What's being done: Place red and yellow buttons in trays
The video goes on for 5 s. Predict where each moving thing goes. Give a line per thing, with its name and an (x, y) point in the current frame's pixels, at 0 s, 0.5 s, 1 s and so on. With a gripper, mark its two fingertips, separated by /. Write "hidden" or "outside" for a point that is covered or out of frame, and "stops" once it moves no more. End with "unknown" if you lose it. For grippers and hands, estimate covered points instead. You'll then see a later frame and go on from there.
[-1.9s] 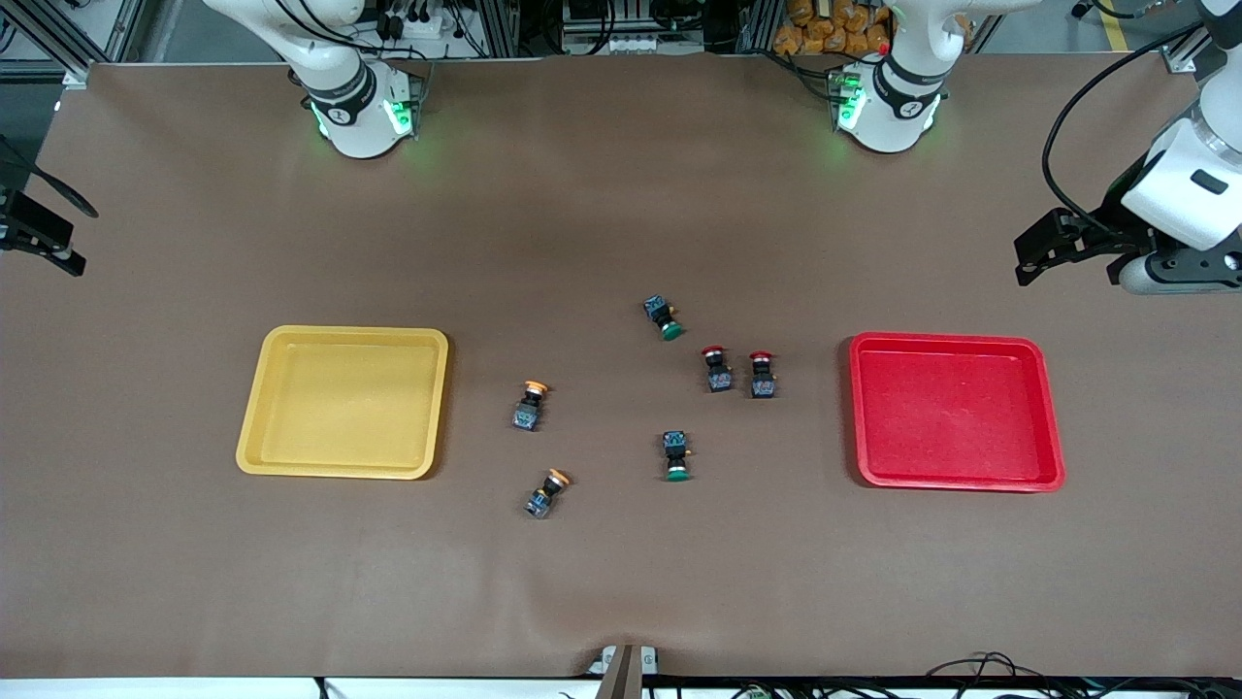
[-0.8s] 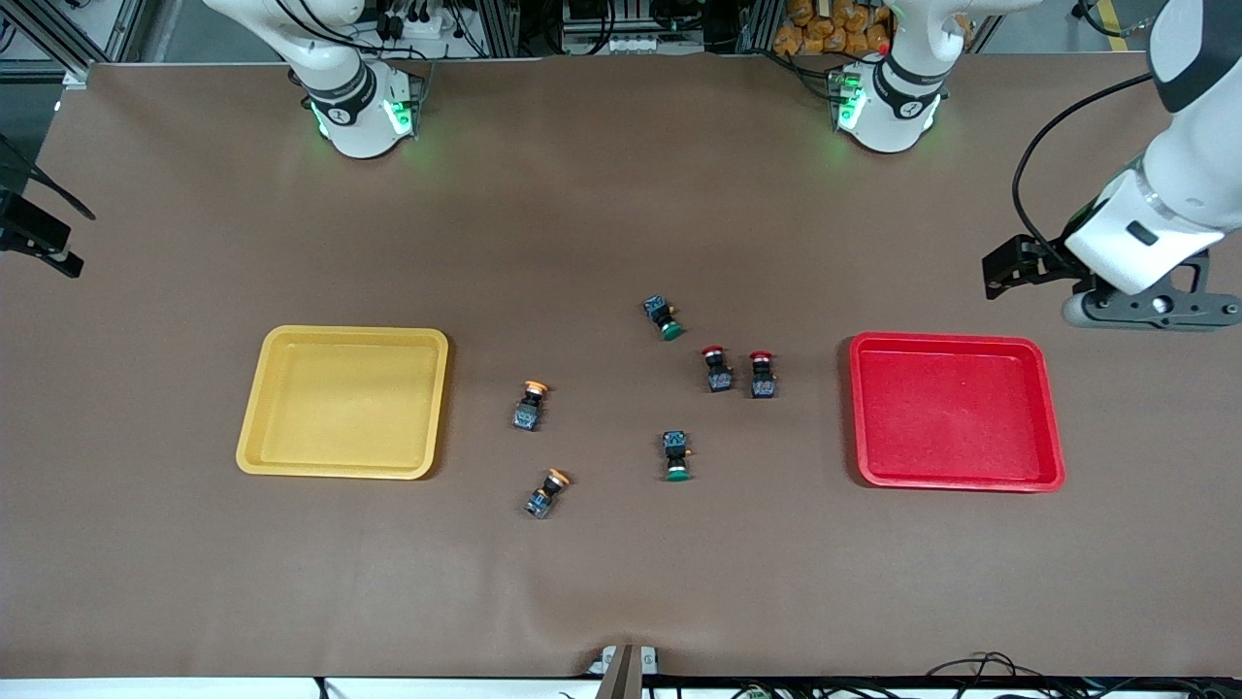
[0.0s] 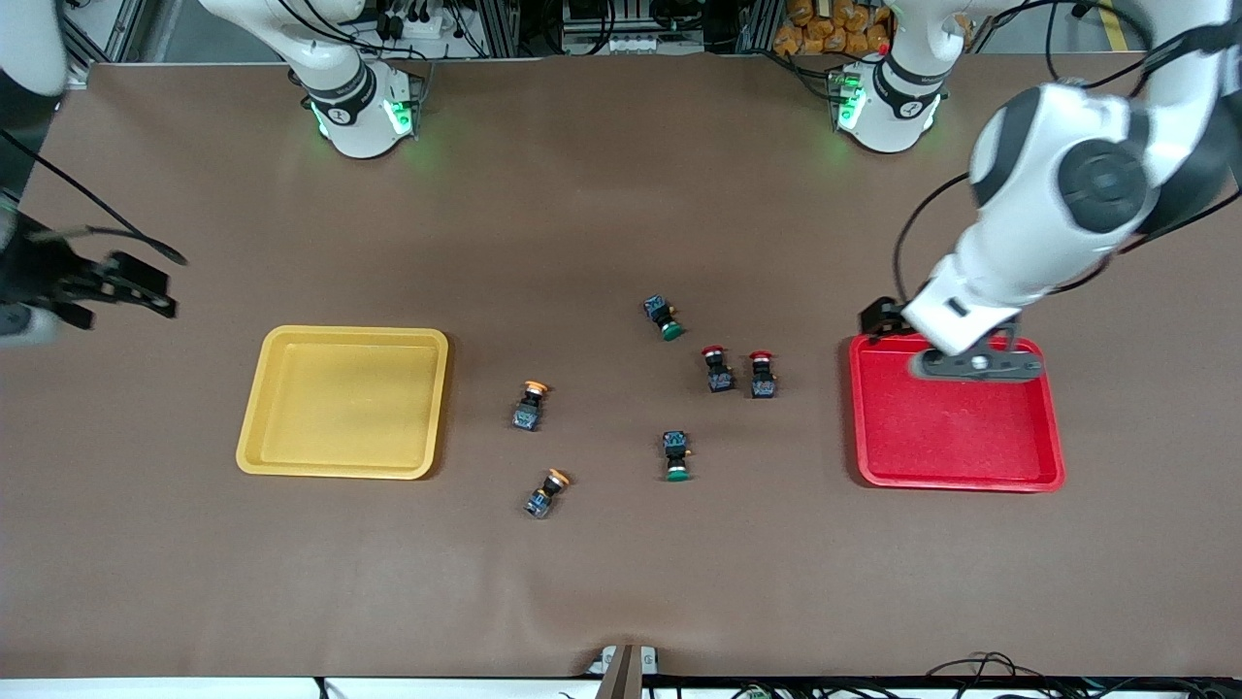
red push button: (763, 375) (763, 375) (763, 375) (766, 375) (786, 375) (805, 375) (839, 378) (928, 394) (1003, 409) stops
yellow push button: (530, 404) (530, 404) (530, 404) (530, 404) (530, 405) (530, 407) (507, 398) (395, 349) (280, 308) (214, 349) (285, 395)
robot's left gripper: (875, 341)/(942, 343) (780, 369)/(837, 366) (756, 395)/(808, 391) (741, 393)/(791, 389) (748, 390)/(791, 387) (762, 394)/(784, 390) (857, 398)/(881, 396) (984, 411)/(1009, 415) (989, 424)/(1013, 428) (971, 421)/(1024, 433) (882, 392)/(939, 397)
robot's right gripper: (94, 321)/(171, 310) (236, 370)/(303, 362) (392, 414)/(449, 419) (483, 419)/(533, 429) (492, 418)/(541, 428) (505, 420)/(533, 428) (506, 426)/(527, 432) (407, 386)/(434, 394) (258, 338)/(290, 342) (199, 377)/(228, 377) (271, 419)/(295, 418)

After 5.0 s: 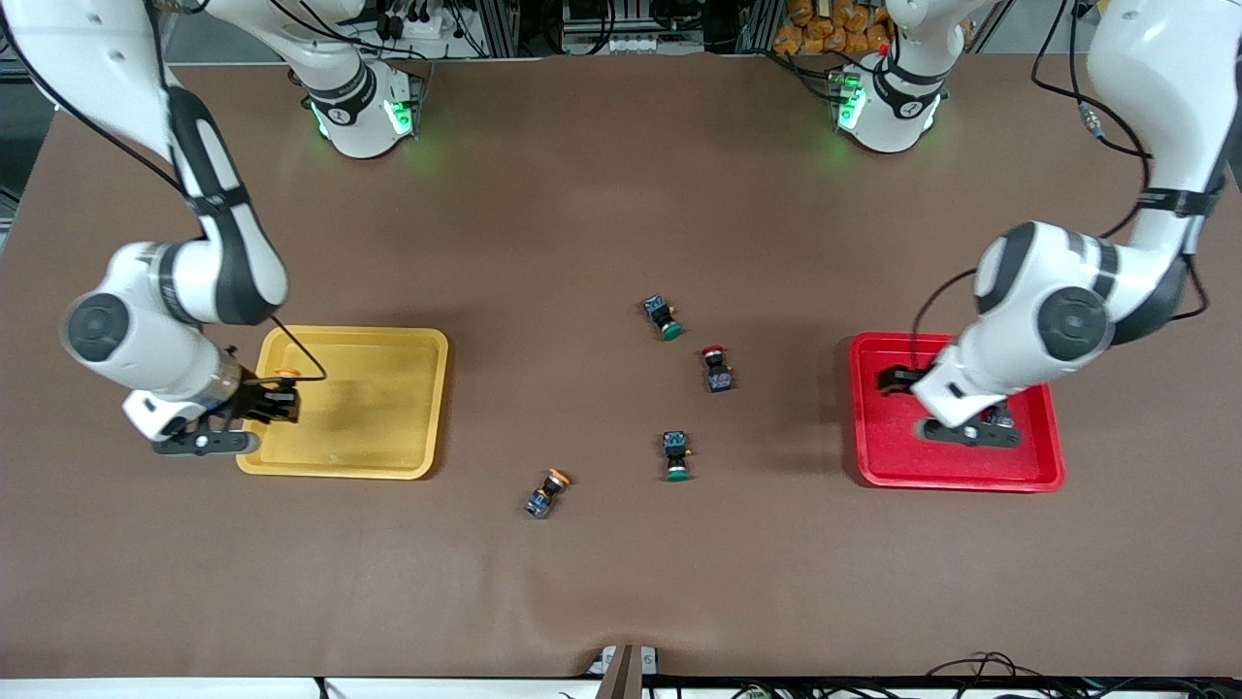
red push button: (716, 369) (716, 369) hidden hidden hidden hidden (906, 408) stops
yellow push button: (283, 394) (313, 404) (318, 406) (318, 406) (318, 406) (318, 406) (318, 406) (318, 406) hidden hidden hidden
yellow push button: (547, 493) (547, 493) (547, 493) (547, 493) (547, 493) (547, 493) (542, 493) (495, 487) (319, 405) (325, 402) (359, 410)
robot's left gripper: (888, 393)/(945, 399) (740, 366)/(794, 359) (699, 376)/(749, 366) (707, 383)/(742, 375) (741, 394)/(762, 389) (855, 413)/(880, 411) (899, 422)/(923, 425) (888, 420)/(914, 423) (902, 421)/(959, 428) (965, 343)/(1040, 346) (987, 310)/(1068, 313)
robot's right gripper: (268, 418)/(292, 417) (298, 422)/(320, 421) (286, 421)/(329, 419) (284, 433)/(339, 433) (459, 468)/(508, 489) (510, 484)/(551, 510) (524, 495)/(547, 510) (486, 494)/(502, 505) (308, 415)/(332, 421) (271, 397)/(293, 399) (353, 431)/(372, 432)

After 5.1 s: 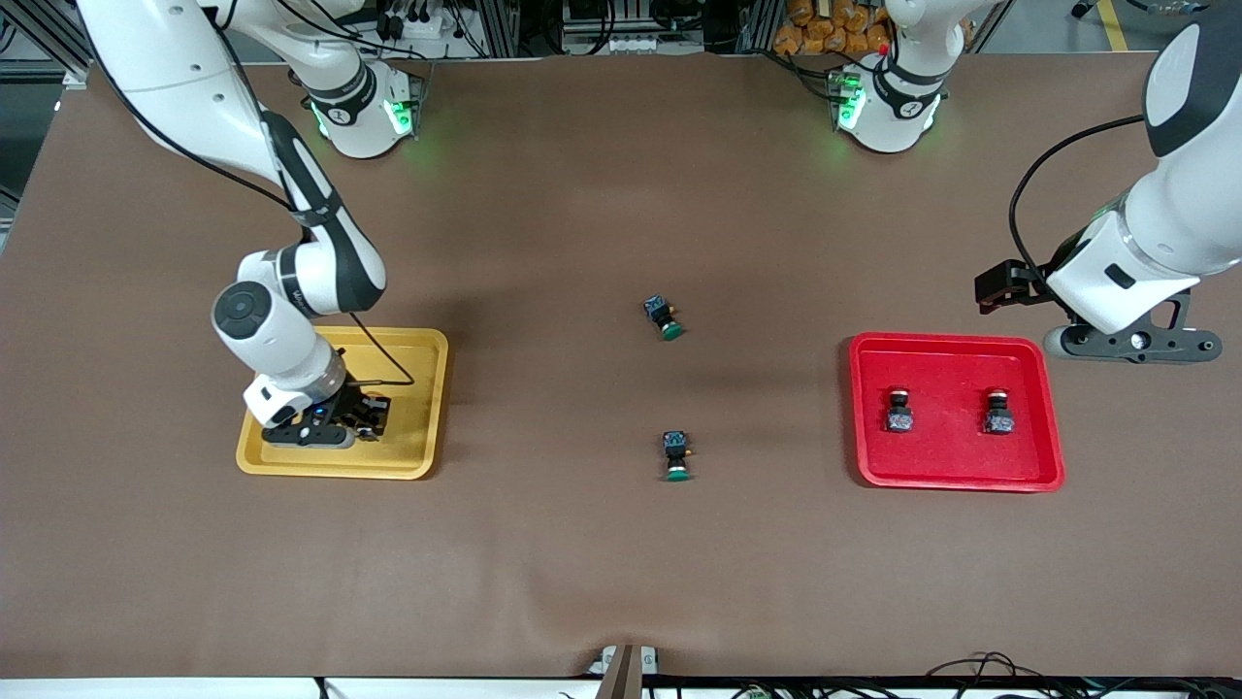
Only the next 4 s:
robot's left gripper: (985, 308)/(1066, 312) (996, 310)/(1077, 313) (998, 316)/(1080, 319) (1028, 304)/(1113, 308) (1018, 298)/(1104, 304) (1045, 243)/(1136, 246) (1022, 223)/(1106, 229) (1033, 231)/(1113, 235) (1032, 239)/(1113, 242)
robot's right gripper: (361, 429)/(379, 430) (364, 421)/(387, 422) (305, 413)/(360, 415) (134, 398)/(204, 395) (68, 377)/(144, 373) (84, 382)/(161, 375) (74, 369)/(149, 364) (43, 346)/(122, 335) (20, 301)/(99, 289)

